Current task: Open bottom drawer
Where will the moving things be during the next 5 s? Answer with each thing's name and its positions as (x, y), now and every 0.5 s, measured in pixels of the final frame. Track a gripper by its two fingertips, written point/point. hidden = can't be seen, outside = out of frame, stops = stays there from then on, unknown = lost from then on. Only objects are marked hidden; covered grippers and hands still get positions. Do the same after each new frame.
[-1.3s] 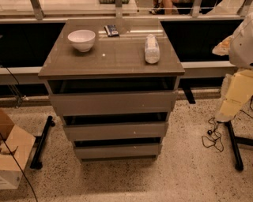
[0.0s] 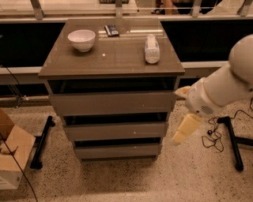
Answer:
robot gripper with yellow fingers: (174, 143)/(176, 92) (159, 147)/(165, 105) (159, 150)/(164, 110) (147, 155)/(156, 116) (140, 159)/(150, 122) (135, 162)/(146, 129) (135, 165)/(147, 135) (135, 165)/(147, 138) (132, 169)/(146, 142) (130, 172)/(146, 145) (129, 172)/(145, 145)

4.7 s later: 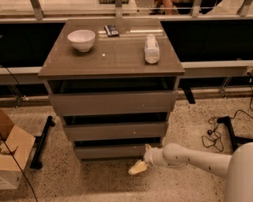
gray drawer: (117, 149) (117, 149) (117, 149) (117, 149) (117, 150) (117, 150) (117, 151) (117, 152) (117, 152) (117, 153) (117, 155)
robot gripper with yellow fingers: (130, 173)/(146, 145) (129, 171)/(145, 145) (129, 168)/(143, 143) (129, 164)/(142, 142) (132, 159)/(142, 143) (135, 154)/(143, 143) (136, 154)/(142, 145) (132, 159)/(141, 146) (131, 160)/(142, 146) (134, 167)/(143, 149) (139, 174)/(145, 155)

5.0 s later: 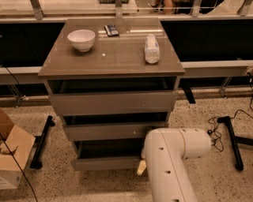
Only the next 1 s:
gray drawer: (117, 155) (117, 160) (117, 166)
robot gripper with yellow fingers: (139, 174)/(145, 155) (140, 179)/(146, 162) (141, 194)/(147, 174)

